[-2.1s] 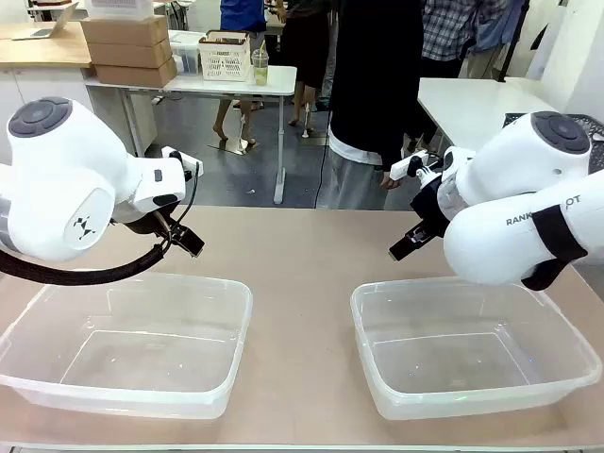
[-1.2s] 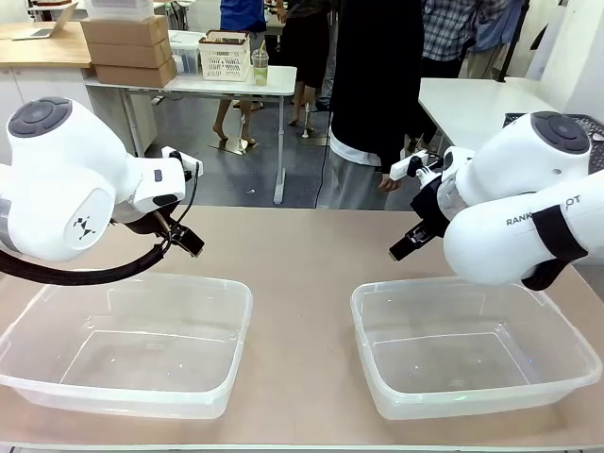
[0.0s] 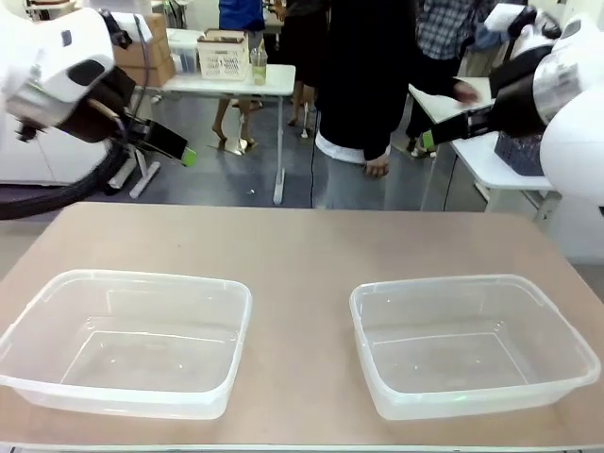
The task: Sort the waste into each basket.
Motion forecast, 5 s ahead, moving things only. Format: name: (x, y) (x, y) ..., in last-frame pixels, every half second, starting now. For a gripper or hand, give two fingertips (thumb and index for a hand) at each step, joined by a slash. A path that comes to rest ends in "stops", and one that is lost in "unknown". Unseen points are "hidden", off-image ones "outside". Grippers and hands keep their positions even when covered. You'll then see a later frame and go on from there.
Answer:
dark gray perforated basket: (551, 151) (548, 151) (519, 195) (507, 234) stops
crushed red can: hidden hidden (513, 200) (508, 234) (508, 234) hidden hidden (503, 226) (500, 226) (508, 234) (514, 224)
crushed red can: hidden hidden (528, 210) (517, 245) (517, 245) (521, 246) (524, 241) (515, 239) (512, 238) (521, 244) (517, 243)
crushed black and yellow can: hidden hidden (492, 172) (486, 205) (486, 205) hidden hidden (498, 202) (508, 247) (505, 255) (500, 253)
plastic bottle with blue cap: hidden hidden (492, 198) (486, 230) stops
hand on the left: (366, 172)/(372, 176) (322, 180)/(316, 186) (291, 196)/(287, 203) (313, 202)/(309, 209) outside (522, 236)/(522, 251) (525, 234)/(520, 248) (485, 204)/(484, 219) (490, 208)/(477, 227) (515, 232)/(510, 249) (508, 221)/(494, 235)
hand on the right: (462, 100)/(477, 99) (505, 115)/(513, 117) (504, 158)/(517, 154) (515, 196)/(531, 191) (511, 207)/(520, 206) (510, 208)/(518, 216) (505, 203)/(517, 208) (512, 218)/(518, 225) (495, 221)/(506, 219) (512, 215)/(530, 229) (508, 207)/(522, 216)
robot's left gripper: (193, 162)/(154, 148) (125, 128)/(98, 157) (57, 127)/(36, 172) (80, 131)/(57, 173) (52, 207)/(20, 224) (29, 244)/(1, 242) (34, 262)/outside (10, 306)/outside (19, 317)/outside (25, 342)/(8, 340) (21, 340)/(19, 340)
robot's right gripper: (468, 136)/(426, 142) (499, 128)/(487, 89) (560, 136)/(567, 81) (539, 139)/(540, 86) (318, 214)/(282, 180) (278, 259)/(232, 243) (250, 326)/(195, 324) (261, 319)/(202, 316) (275, 322)/(220, 312) (249, 340)/(231, 336) (241, 347)/(238, 347)

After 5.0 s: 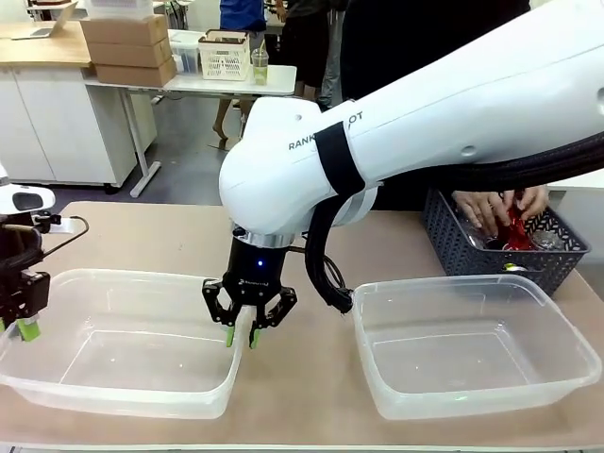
clear plastic bin: (127, 342) (127, 339) (136, 297) (140, 272) (195, 268) (290, 259) (303, 260) stops
crushed red can: (514, 224) (503, 233) (514, 241) (507, 228) (501, 219) (500, 219) (490, 214) (474, 191) (318, 104) (313, 271) (335, 299)
crushed red can: (517, 243) (519, 243) (525, 243) (522, 239) (518, 233) (521, 230) (516, 225) (511, 235) (515, 235) (516, 216) hidden
crushed black and yellow can: (500, 253) (502, 254) (508, 253) (512, 252) (505, 247) (493, 238) (479, 231) (483, 217) (477, 210) stops
hand on the left: (508, 221)/(494, 235) (511, 230)/(506, 243) (521, 235)/(512, 249) (502, 220)/(493, 236) (497, 211)/(490, 225) (512, 210)/(501, 220) (481, 189)/(471, 196) (469, 170)/(462, 200) (335, 96)/(316, 132) (348, 180)/(320, 202) (378, 144)/(370, 166)
hand on the right: (508, 207)/(522, 216) (507, 224)/(522, 236) (503, 208)/(526, 230) (492, 197)/(513, 224) (494, 198)/(513, 223) (509, 209)/(532, 227) (501, 205)/(541, 226) (486, 179)/(497, 177) (490, 224)/(514, 228) (493, 181)/(509, 189) (477, 160)/(484, 172)
robot's left gripper: (21, 340)/(19, 340) (26, 337)/(23, 337) (22, 307)/(18, 307) (38, 264)/(33, 264) (84, 241)/(80, 242) (197, 251)/(193, 253) (199, 259)/(195, 260) stops
robot's right gripper: (241, 347)/(238, 347) (244, 347)/(240, 347) (260, 315)/(256, 315) (282, 276)/(277, 276) (320, 251)/(316, 251) (408, 256)/(404, 256) stops

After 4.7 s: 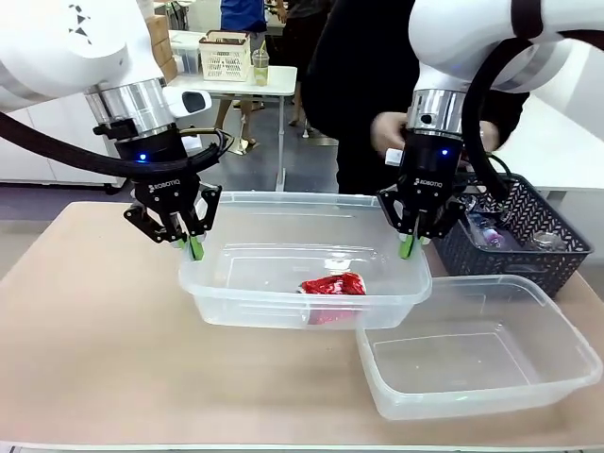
clear plastic bin: (305, 260) (305, 260) (305, 260) (305, 260) (305, 260) (305, 260) (304, 257) (301, 240) (296, 216) stops
crushed red can: (332, 295) (337, 301) (341, 305) (345, 306) (345, 306) (346, 306) (346, 302) (340, 281) (331, 250) stops
crushed red can: hidden hidden (302, 260) (304, 278) (304, 278) (305, 279) (305, 277) (303, 258) (299, 229) stops
crushed black and yellow can: (477, 210) (478, 204) (467, 185) (409, 135) (376, 198) (343, 260) (341, 259) (335, 243) (327, 217) stops
hand on the left: (412, 121)/(408, 146) (356, 160)/(345, 179) (330, 178)/(317, 192) (391, 129)/(395, 146) (342, 145)/(340, 161) (293, 160)/(286, 176) (286, 158)/(284, 182) (237, 151)/(238, 193) (229, 157)/(224, 206) stops
hand on the right: (470, 137)/(477, 149) (481, 176)/(490, 188) (490, 208)/(500, 219) outside outside (482, 140)/(485, 151) outside (375, 164)/(366, 192) (353, 164)/(346, 205) stops
robot's left gripper: (200, 258)/(196, 259) (200, 258)/(196, 259) (200, 258)/(196, 259) (200, 258)/(196, 259) (200, 258)/(196, 259) (200, 258)/(196, 259) (200, 258)/(196, 259) (204, 230)/(200, 231) (212, 213)/(209, 214) (210, 213)/(206, 214) (220, 210)/(196, 215)
robot's right gripper: (408, 259)/(404, 259) (408, 259)/(404, 259) (408, 259)/(404, 259) (408, 259)/(404, 259) (408, 259)/(404, 259) (408, 259)/(404, 259) (408, 259)/(404, 259) (386, 228)/(383, 227) (379, 211)/(375, 211) (381, 211)/(378, 210) (393, 213)/(367, 208)

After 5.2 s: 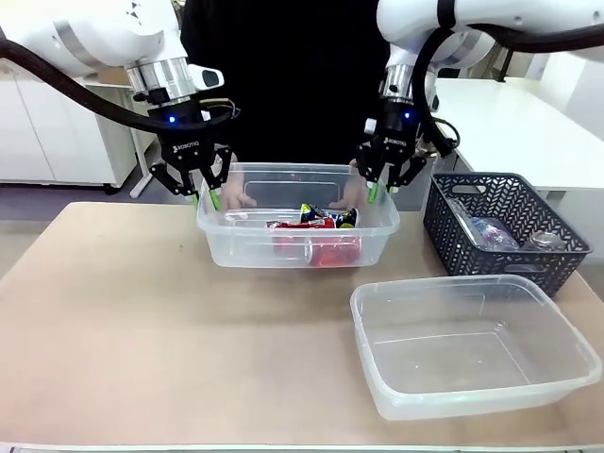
clear plastic bin: (298, 215) (297, 203) (293, 202) (293, 205) (284, 203) (266, 196) (129, 204) (87, 225) stops
crushed red can: (333, 250) (331, 236) (328, 237) (328, 239) (318, 238) (298, 228) (141, 216) hidden hidden (97, 226) (97, 226)
crushed red can: (301, 229) (300, 218) (296, 217) (297, 219) (290, 218) (274, 210) (120, 218) hidden (77, 241) stops
crushed black and yellow can: (329, 217) (327, 205) (325, 204) (325, 206) (316, 206) (303, 198) hidden hidden hidden (111, 242) (111, 242)
hand on the left: (231, 156)/(225, 205) (225, 151)/(229, 198) (222, 149)/(226, 196) (223, 153)/(227, 198) (218, 152)/(223, 198) (200, 153)/(210, 193) (151, 143)/(133, 180) outside outside outside (494, 229)/(481, 237)
hand on the right: (355, 162)/(351, 203) (357, 154)/(352, 196) (354, 152)/(350, 196) (355, 154)/(351, 196) (349, 155)/(345, 195) (338, 149)/(338, 192) outside outside outside outside (508, 236)/(528, 236)
robot's left gripper: (231, 201)/(187, 212) (223, 144)/(188, 162) (210, 139)/(165, 163) (210, 135)/(166, 159) (211, 114)/(168, 145) (207, 150)/(156, 183) (265, 185)/(208, 215) (370, 328)/(299, 345) (397, 332)/(325, 346) (420, 381)/(366, 378) (403, 384)/(373, 382)
robot's right gripper: (397, 205)/(362, 199) (404, 160)/(366, 143) (430, 164)/(389, 144) (430, 158)/(389, 138) (452, 153)/(414, 123) (584, 183)/(545, 141) (583, 253)/(528, 232) outside/(582, 299) outside/(565, 308) (595, 335)/(544, 335) (581, 337)/(549, 339)

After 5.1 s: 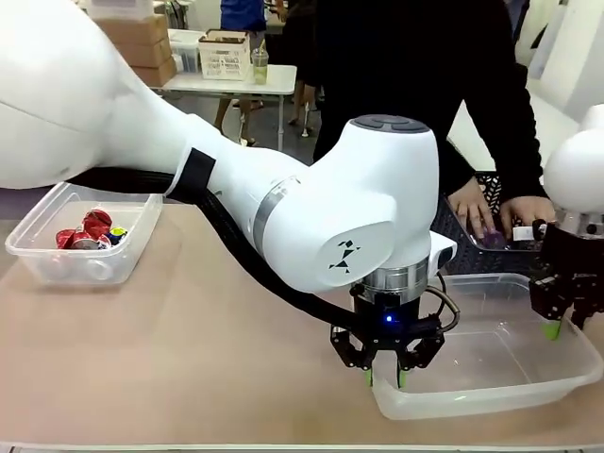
clear plastic bin: (475, 345) (487, 339) (495, 330) (413, 289) (327, 274) (319, 276) stops
plastic bottle with blue cap: (494, 238) (500, 238) (508, 236) hidden (505, 241) (507, 238) (510, 222) (327, 116) (288, 226) (291, 265) (289, 262)
clear bottle with black neck ring: (467, 225) (472, 229) (477, 232) hidden (478, 238) (478, 238) (478, 238) (480, 236) (487, 210) (406, 127) (335, 196)
clear plastic cup: (540, 243) (528, 235) (527, 242) hidden (533, 243) (542, 245) (536, 261) stops
hand on the left: (494, 229)/(481, 237) (510, 232)/(498, 243) (528, 220)/(512, 234) outside (533, 219)/(526, 235) (505, 220)/(498, 233) (494, 203)/(484, 216) (342, 102)/(332, 147) (311, 226)/(293, 238) (409, 123)/(396, 141) (335, 192)/(315, 203)
hand on the right: (508, 236)/(528, 236) (502, 208)/(529, 209) (500, 193)/(517, 203) outside outside (517, 215)/(533, 231) (500, 200)/(524, 206) (475, 196)/(493, 231) (477, 175)/(491, 184) (419, 98)/(412, 142) (501, 254)/(534, 259)
robot's left gripper: (391, 384)/(385, 384) (392, 380)/(385, 380) (390, 359)/(383, 359) (290, 316)/(283, 317) (206, 291)/(199, 292) stops
robot's right gripper: (575, 339)/(555, 340) (568, 337)/(565, 337) outside/(602, 337) (534, 290)/(531, 290) (432, 270)/(429, 269) (417, 275)/(414, 275) stops

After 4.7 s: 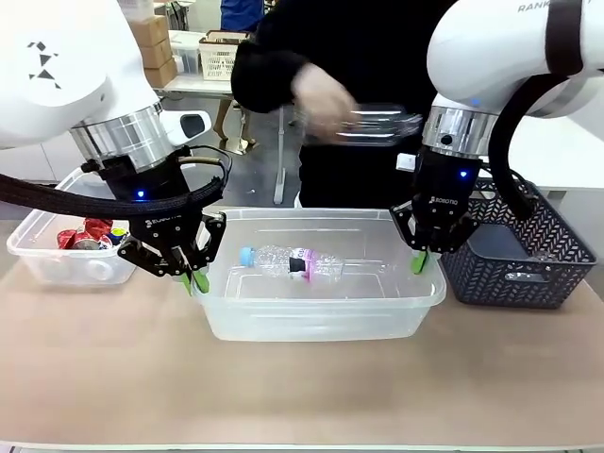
clear plastic bin: (320, 274) (320, 274) (320, 274) (320, 274) (320, 274) (320, 274) (318, 272) (311, 250) (306, 235) stops
plastic bottle with blue cap: (292, 263) (288, 261) (287, 259) (287, 259) (288, 259) (288, 259) (287, 257) (283, 241) (282, 228) (282, 226) (283, 223)
clear bottle with black neck ring: (357, 126) (321, 243) (316, 282) (318, 283) (319, 284) (321, 285) (320, 283) (314, 259) (311, 242) stops
clear plastic cup: (538, 264) (536, 264) (425, 115) (390, 159) (356, 203) (328, 239) (327, 238) (319, 220) (315, 205) stops
hand on the left: (357, 111)/(345, 132) (321, 245)/(294, 251) (376, 61)/(380, 104) (331, 100)/(326, 123) (287, 140)/(272, 143) (249, 170)/(228, 158) (226, 158)/(225, 187) (222, 166)/(227, 218) (226, 175)/(229, 223) stops
hand on the right: outside (501, 254)/(534, 259) (425, 91)/(436, 104) (396, 112)/(403, 124) (367, 134)/(370, 145) (342, 152)/(341, 161) (358, 160)/(352, 187) (368, 176)/(358, 216) (367, 183)/(357, 225) stops
robot's left gripper: (204, 290)/(198, 292) (204, 290)/(198, 292) (204, 290)/(198, 292) (204, 290)/(198, 292) (204, 290)/(198, 292) (204, 290)/(198, 292) (205, 290)/(198, 292) (214, 249)/(208, 251) (216, 243)/(211, 244) (218, 242)/(213, 243) (237, 230)/(191, 241)
robot's right gripper: (419, 273)/(416, 273) (419, 273)/(416, 273) (419, 273)/(416, 273) (419, 273)/(416, 273) (419, 273)/(416, 273) (419, 273)/(416, 273) (419, 273)/(416, 273) (388, 236)/(386, 236) (383, 235)/(381, 235) (384, 235)/(382, 235) (405, 226)/(369, 220)

